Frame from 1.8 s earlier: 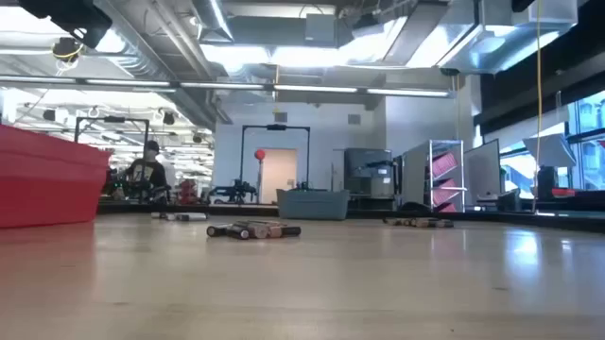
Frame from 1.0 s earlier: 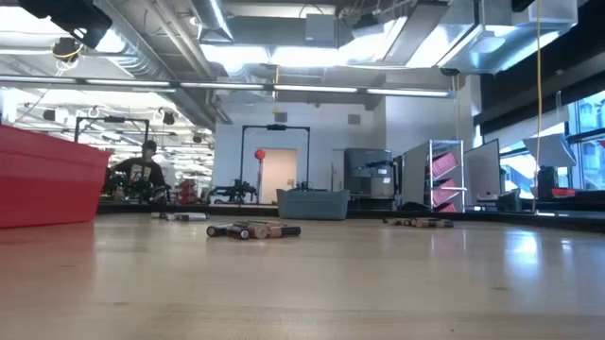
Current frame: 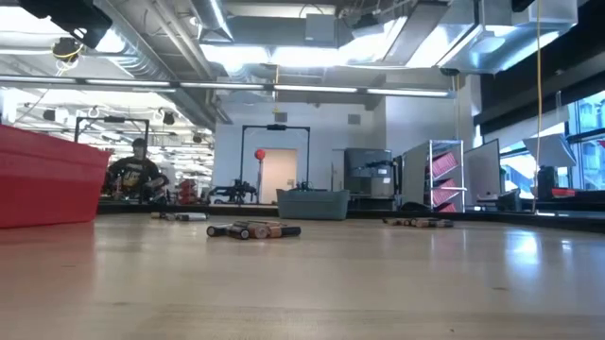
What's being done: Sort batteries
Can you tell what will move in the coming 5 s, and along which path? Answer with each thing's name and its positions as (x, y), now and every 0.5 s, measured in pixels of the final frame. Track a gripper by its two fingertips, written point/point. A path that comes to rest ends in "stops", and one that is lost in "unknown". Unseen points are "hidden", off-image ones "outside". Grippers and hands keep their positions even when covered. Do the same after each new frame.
silver and black battery: (193, 217) (193, 217) (193, 217) (193, 217) (193, 217) (193, 217) (193, 217) (193, 217) (193, 217) (163, 149) (123, 59)
robot's left gripper: (104, 27)/(104, 27) (156, 12)/(156, 12) outside (287, 14)/(287, 14) (261, 76)/(261, 76) (191, 158)/(207, 154) (190, 207)/(208, 207) (191, 215)/(205, 216) (192, 223)/(193, 223) (227, 149)/(228, 148) (65, 54)/(66, 54)

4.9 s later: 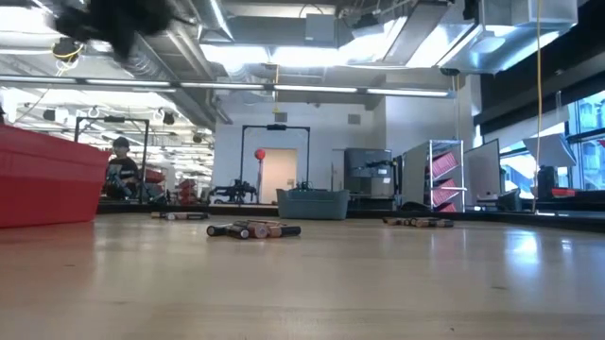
black and copper battery: (220, 230) (220, 230) (220, 230) (220, 230) (220, 230) (220, 230) (220, 230) (216, 230) (207, 229) (197, 229) (186, 228)
thick black and copper battery: (251, 230) (251, 230) (251, 230) (251, 230) (251, 230) (251, 230) (251, 230) (246, 230) (241, 230) stops
black and copper battery: (268, 228) (268, 228) (268, 228) (268, 228) (268, 228) (268, 228) (268, 228) (272, 228) (233, 178) (164, 94) (41, 95)
robot's left gripper: (118, 66)/(120, 65) outside outside outside (105, 80)/(115, 68) (274, 121)/(273, 112) (289, 207)/(280, 204) (285, 226)/(273, 227) (279, 227)/(278, 227) (194, 96)/(195, 96) (26, 86)/(28, 85)

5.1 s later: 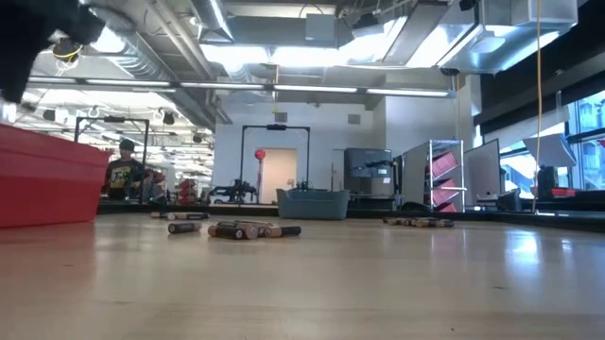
black and copper battery: (250, 229) (250, 229) (250, 229) (250, 229) (250, 229) (250, 229) (250, 229) (250, 229) (250, 229) (251, 229) (237, 129)
thick black and copper battery: (256, 228) (256, 228) (256, 228) (256, 228) (256, 228) (256, 228) (256, 228) (258, 228) (260, 227) (270, 227) (279, 226)
robot's left gripper: (12, 105)/(13, 105) outside outside outside (217, 78)/(214, 70) (262, 183)/(256, 179) (249, 204)/(245, 203) (248, 223)/(246, 223) (251, 226)/(244, 226) (247, 243)/(241, 243) (255, 130)/(255, 129)

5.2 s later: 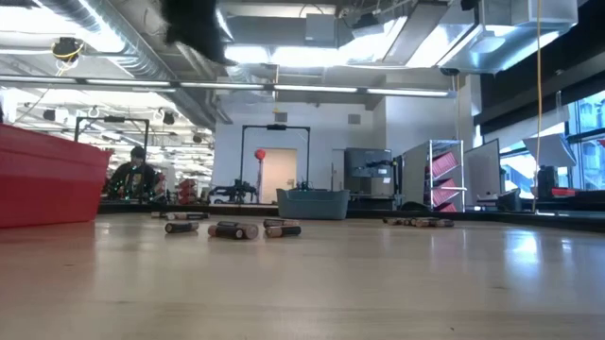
thick black and copper battery: (282, 226) (274, 226) (265, 227) (254, 227) (243, 228) stops
robot's left gripper: (222, 66)/(222, 65) (68, 48)/(68, 47) outside outside outside outside (190, 30)/(196, 16) (244, 125)/(249, 120) (198, 186)/(209, 183) (203, 205)/(208, 205) (202, 217)/(203, 218)

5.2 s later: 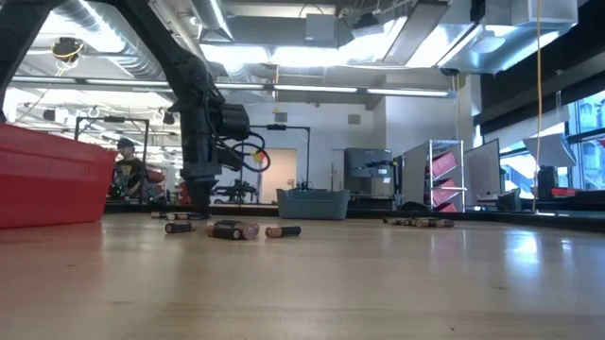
small dark battery: (201, 216) (153, 160) (104, 104) (65, 59) hidden hidden hidden hidden hidden hidden hidden
robot's left gripper: (203, 220)/(204, 221) (226, 182)/(226, 182) (196, 69)/(196, 68) (42, 80)/(41, 79) outside outside outside (98, 69)/(98, 55) (213, 128)/(218, 125) (179, 203)/(190, 204) (188, 206)/(195, 208)
robot's right gripper: outside outside (393, 8)/(394, 10) (376, 2)/(377, 4) outside outside outside outside outside outside outside

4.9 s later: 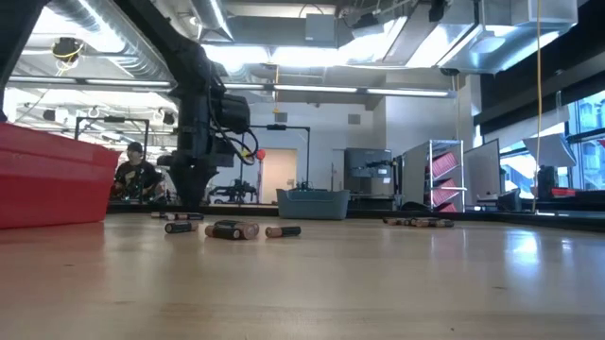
silver and black battery: (419, 223) (419, 223) (419, 223) (418, 223) (415, 223) (412, 223) (410, 223) (408, 223) (410, 223) (359, 146) (294, 51)
robot's left gripper: (188, 206)/(195, 207) (185, 207)/(191, 208) (183, 216)/(188, 217) (195, 202)/(196, 202) (208, 98)/(208, 98) (170, 79)/(170, 79) (191, 92)/(191, 92) (187, 90)/(188, 89) (153, 83)/(153, 83) (153, 84)/(153, 84) (212, 48)/(215, 35)
robot's right gripper: outside outside outside outside outside (382, 39)/(383, 41) (418, 151)/(425, 159) (391, 200)/(407, 204) (402, 228)/(417, 229) (404, 231)/(405, 231) (290, 106)/(291, 108)

